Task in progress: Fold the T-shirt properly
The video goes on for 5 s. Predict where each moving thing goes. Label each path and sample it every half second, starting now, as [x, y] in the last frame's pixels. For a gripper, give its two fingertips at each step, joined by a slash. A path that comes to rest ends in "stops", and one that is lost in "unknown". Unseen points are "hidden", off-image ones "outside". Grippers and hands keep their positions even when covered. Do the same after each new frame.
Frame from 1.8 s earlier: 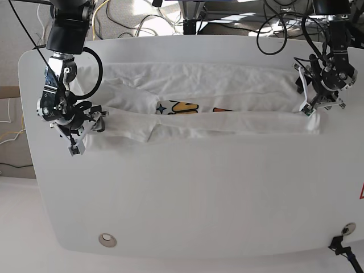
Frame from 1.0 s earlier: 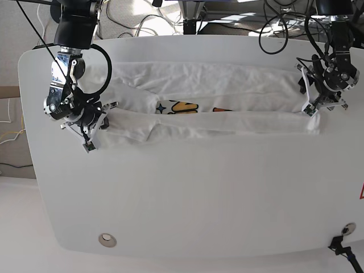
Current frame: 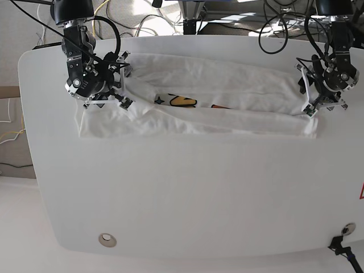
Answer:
white printed T-shirt: [193, 97] [193, 96] [194, 95] [200, 92] [202, 91] stops
robot's left gripper: [313, 104]/[302, 96] [311, 104]/[301, 95] [305, 103]/[295, 93] [307, 106]/[296, 97] [310, 102]/[299, 94] [330, 106]/[318, 98] [334, 109]/[322, 101] [334, 109]/[321, 101] [333, 109]/[321, 101] [333, 109]/[321, 101] [328, 108]/[316, 100]
robot's right gripper: [127, 78]/[116, 90] [112, 122]/[93, 134] [135, 111]/[117, 120] [162, 98]/[147, 109] [144, 111]/[128, 122] [153, 123]/[136, 136] [158, 107]/[141, 121] [162, 96]/[144, 109] [167, 94]/[150, 109] [163, 94]/[145, 107] [185, 70]/[170, 87]

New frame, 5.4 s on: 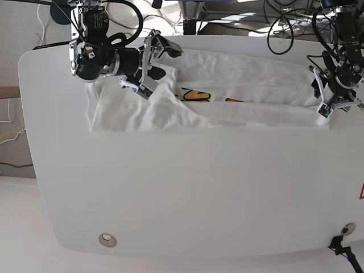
white printed T-shirt: [205, 90] [205, 90] [206, 91] [206, 92] [206, 92] [206, 92] [204, 91] [191, 91] [182, 90] stops
robot's left gripper: [329, 109]/[317, 100] [324, 107]/[312, 99] [337, 106]/[324, 99] [347, 99]/[322, 96] [334, 105]/[311, 104] [313, 110]/[299, 109] [307, 110]/[306, 110] [257, 108]/[255, 107] [221, 107]/[219, 106] [196, 123]/[176, 103] [244, 127]/[222, 108]
robot's right gripper: [183, 56]/[168, 74] [126, 97]/[114, 106] [132, 95]/[131, 95] [133, 96]/[132, 96] [133, 95]/[133, 95] [133, 95]/[133, 95] [133, 95]/[133, 95] [139, 94]/[138, 94] [144, 93]/[143, 93] stops

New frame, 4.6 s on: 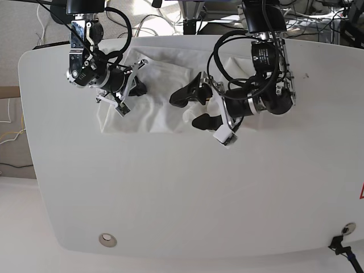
robot's left gripper: [196, 126]/[176, 107] [243, 119]/[222, 101] [218, 95]/[199, 75] [198, 103]/[180, 80] [235, 114]/[216, 89] [230, 97]/[213, 72] [201, 112]/[189, 81] [230, 101]/[216, 73] [222, 87]/[211, 58] [203, 106]/[192, 75] [233, 108]/[221, 91]

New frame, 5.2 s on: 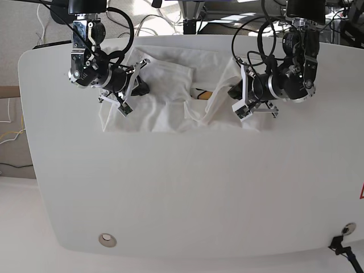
white printed T-shirt: [181, 90] [181, 90] [181, 90] [181, 90] [179, 90] [176, 92] [177, 91] [179, 90] [178, 89] [199, 96] [210, 97]
robot's left gripper: [229, 97]/[229, 97] [217, 99]/[217, 99] [243, 99]/[243, 99] [202, 76]/[202, 76] [239, 103]/[239, 103] [246, 91]/[246, 91] [249, 87]/[249, 87] [249, 85]/[249, 85] [247, 84]/[247, 84] [238, 82]/[238, 82] [238, 84]/[238, 84]
robot's right gripper: [146, 93]/[145, 93] [146, 93]/[146, 93] [146, 93]/[146, 93] [146, 93]/[146, 93] [146, 93]/[146, 93] [145, 112]/[142, 114] [97, 108]/[75, 108] [130, 96]/[111, 97] [128, 98]/[127, 99] [166, 109]/[165, 109] [209, 102]/[208, 102]

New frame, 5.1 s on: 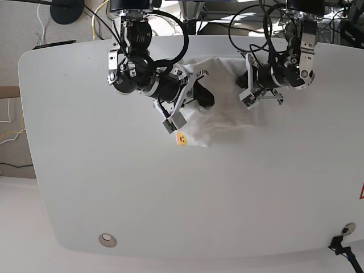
white printed T-shirt: [212, 98] [216, 96] [217, 95] [217, 95] [219, 97] [226, 102] [226, 102] [222, 105] [220, 107] stops
robot's left gripper: [238, 85]/[238, 85] [240, 86]/[240, 86] [268, 106]/[268, 106] [254, 103]/[253, 103] [228, 76]/[228, 76] [250, 122]/[250, 122] [249, 95]/[249, 95] [246, 111]/[246, 111] [281, 112]/[281, 112] [307, 71]/[307, 71] [300, 8]/[300, 8]
robot's right gripper: [211, 106]/[210, 107] [229, 101]/[226, 103] [253, 105]/[245, 112] [220, 130]/[212, 137] [210, 130]/[210, 130] [191, 106]/[191, 106] [198, 133]/[197, 133] [188, 119]/[187, 119] [179, 125]/[179, 125] [143, 74]/[143, 74] [120, 12]/[120, 13]

